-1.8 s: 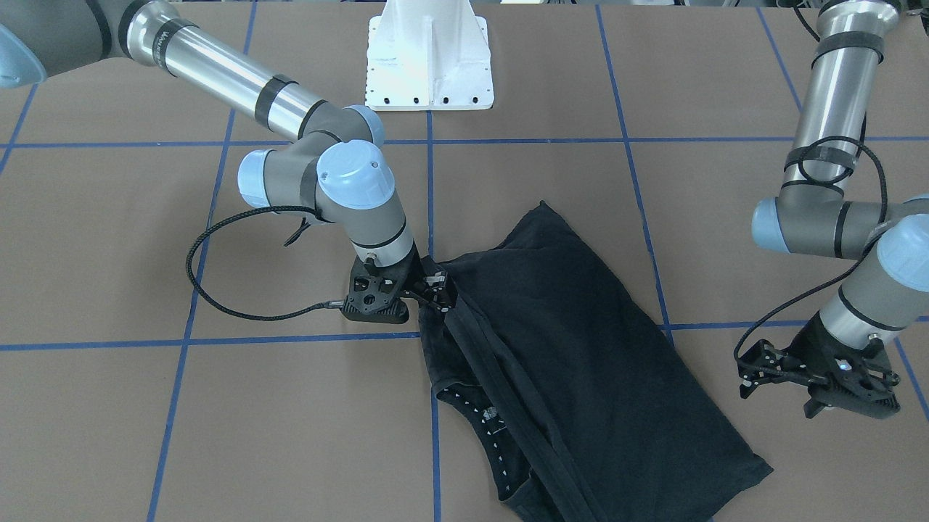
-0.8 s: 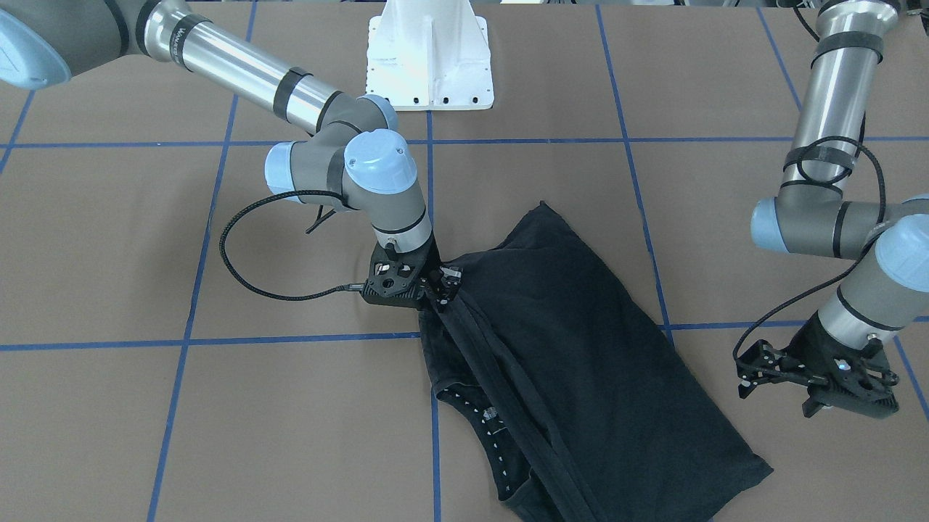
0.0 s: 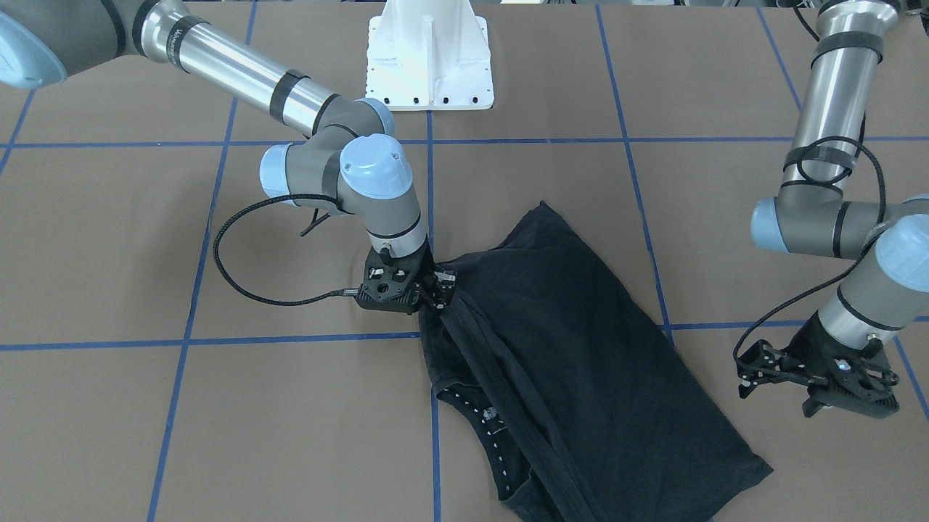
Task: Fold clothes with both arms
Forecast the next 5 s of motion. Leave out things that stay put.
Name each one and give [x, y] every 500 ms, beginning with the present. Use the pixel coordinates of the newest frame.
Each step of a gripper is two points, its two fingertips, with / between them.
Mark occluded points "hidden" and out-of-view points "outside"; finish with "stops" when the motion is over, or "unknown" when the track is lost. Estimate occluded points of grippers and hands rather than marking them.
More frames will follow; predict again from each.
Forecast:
black shirt: [578, 381] [578, 381] [568, 375] [542, 357] [519, 336] [505, 319] stops
robot's right gripper: [438, 314]/[413, 312] [437, 314]/[415, 312] [430, 311]/[428, 311] [426, 274]/[424, 274] [400, 207]/[399, 207] [406, 188]/[404, 188] [414, 201]/[387, 202] [456, 217]/[407, 216] [448, 206]/[400, 203] [436, 194]/[395, 193] [440, 191]/[404, 191]

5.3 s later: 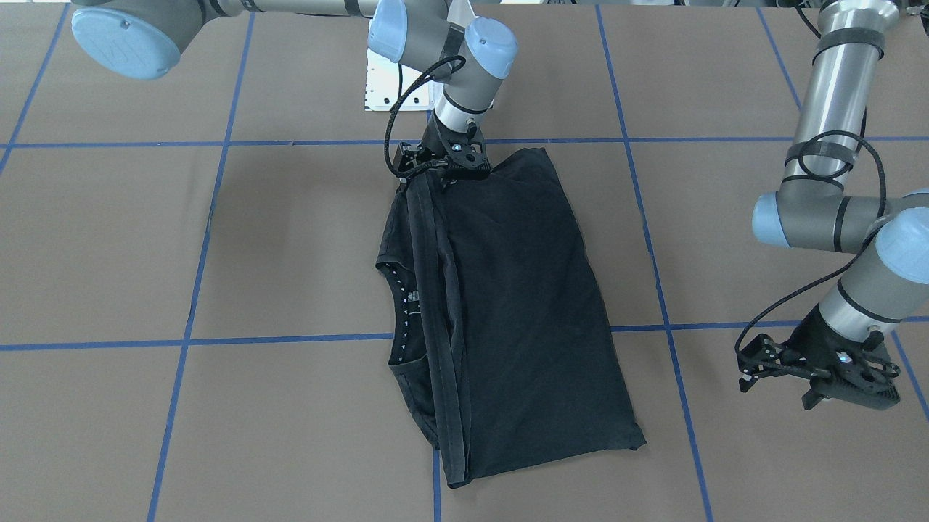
black shirt: [504, 318] [504, 318] [504, 318] [504, 318] [504, 318] [504, 318] [504, 318] [504, 318] [502, 316] [489, 304] [478, 294]
robot's right gripper: [440, 191]/[404, 190] [429, 192]/[400, 192] [418, 194]/[390, 195] [380, 181]/[351, 182] [385, 167]/[354, 170] [436, 175]/[406, 178] [434, 171]/[406, 174] [423, 171]/[397, 173] [407, 175]/[403, 175] [363, 169]/[363, 169] [355, 163]/[342, 164]

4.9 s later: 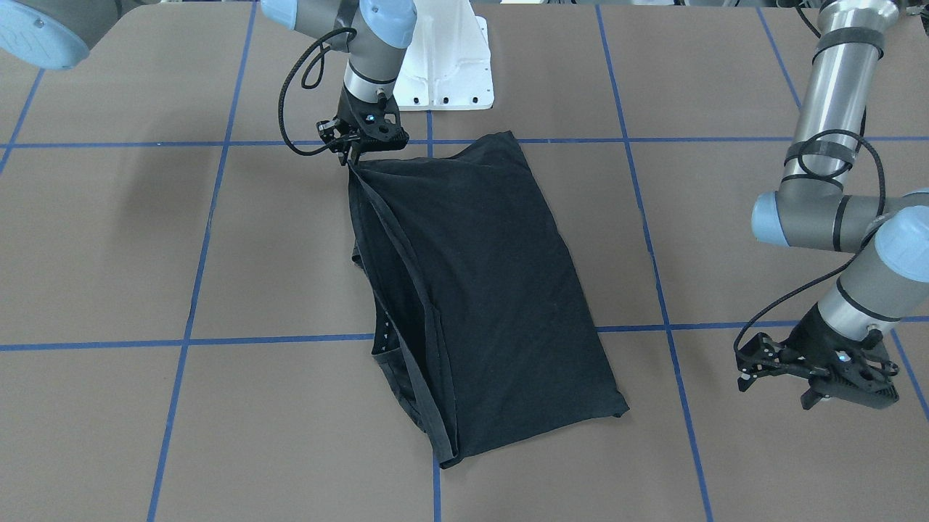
black shirt: [478, 294] [478, 294] [478, 294] [478, 294] [478, 294] [475, 293] [468, 290] [460, 287] stops
robot's right gripper: [351, 163]/[344, 164] [387, 171]/[344, 173] [405, 196]/[360, 201] [391, 195]/[346, 199] [383, 197]/[350, 200] [370, 197]/[369, 198] [367, 194]/[367, 194] [332, 180]/[332, 180] [340, 177]/[321, 178] [390, 214]/[343, 217] [390, 248]/[342, 253]

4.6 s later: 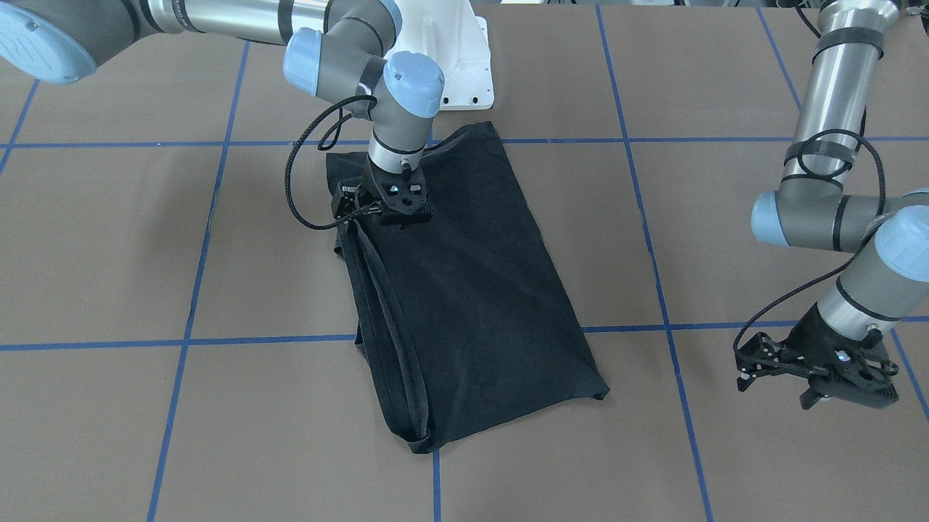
robot's left gripper: [800, 405]/[741, 387] [799, 404]/[740, 387] [797, 404]/[739, 387] [797, 404]/[739, 387] [797, 404]/[738, 387] [797, 404]/[738, 387] [797, 404]/[738, 387] [796, 404]/[737, 387] [792, 403]/[733, 386] [718, 347]/[668, 335] [604, 243]/[563, 233]
robot's right gripper: [397, 227]/[349, 230] [385, 251]/[337, 257] [366, 258]/[317, 265] [323, 268]/[271, 277] [341, 259]/[289, 269] [378, 237]/[331, 243] [368, 248]/[320, 254] [344, 265]/[293, 272] [320, 277]/[267, 283] [326, 285]/[268, 293] [299, 263]/[241, 274]

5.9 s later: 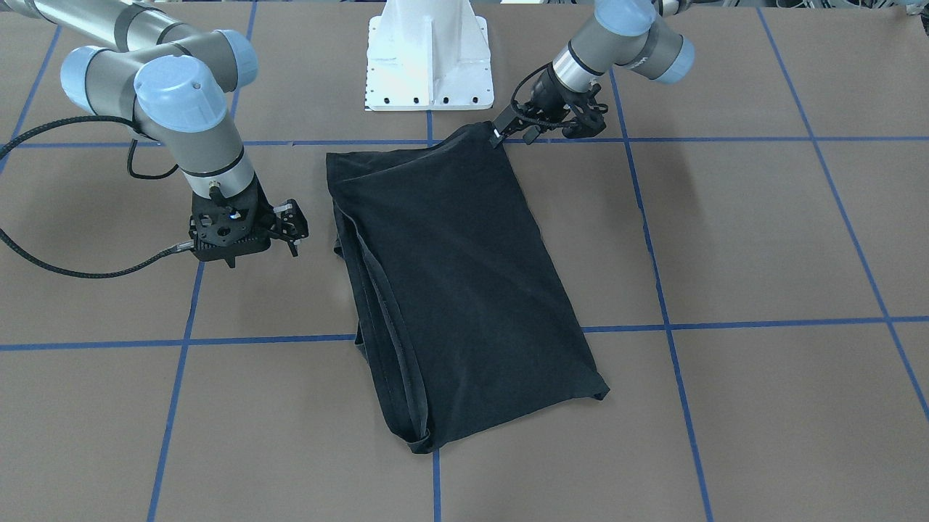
robot's left gripper: [525, 145]/[494, 147] [503, 130]/[479, 134] [492, 124]/[473, 128] [489, 125]/[473, 128] [488, 128]/[475, 130] [492, 133]/[477, 135] [488, 134]/[481, 135] stops
robot's right gripper: [294, 254]/[237, 264] [294, 253]/[237, 264] [294, 253]/[237, 264] [294, 253]/[237, 263] [294, 252]/[237, 263] [293, 252]/[237, 262] [293, 251]/[236, 261] [319, 234]/[265, 237] [367, 213]/[319, 216] [376, 212]/[332, 214] [369, 222]/[332, 223]

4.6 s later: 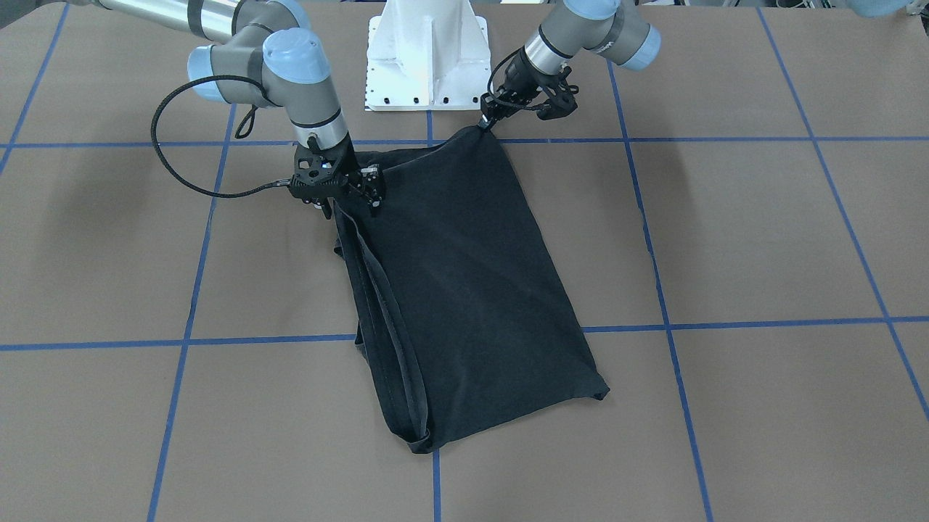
black shirt: [456, 286] [456, 286] [456, 286] [450, 278] [439, 264] [429, 250] [427, 259] [428, 272] [430, 290] [434, 311] [436, 322]
robot's left gripper: [482, 130]/[482, 130] [483, 130]/[482, 130] [483, 130]/[482, 130] [482, 129]/[481, 129] [477, 117]/[476, 117] [473, 86]/[472, 86] [484, 105]/[483, 105] [483, 143]/[482, 143] [509, 228]/[508, 228] [543, 323]/[542, 323] [550, 386]/[549, 386]
robot's right gripper: [374, 215]/[331, 217] [366, 223]/[336, 224] [354, 226]/[350, 226] [356, 220]/[353, 220] [346, 201]/[343, 201] [336, 168]/[334, 168] [340, 178]/[337, 179] [348, 213]/[345, 213] [366, 257]/[363, 257] [368, 302]/[365, 301] [363, 320]/[361, 320]

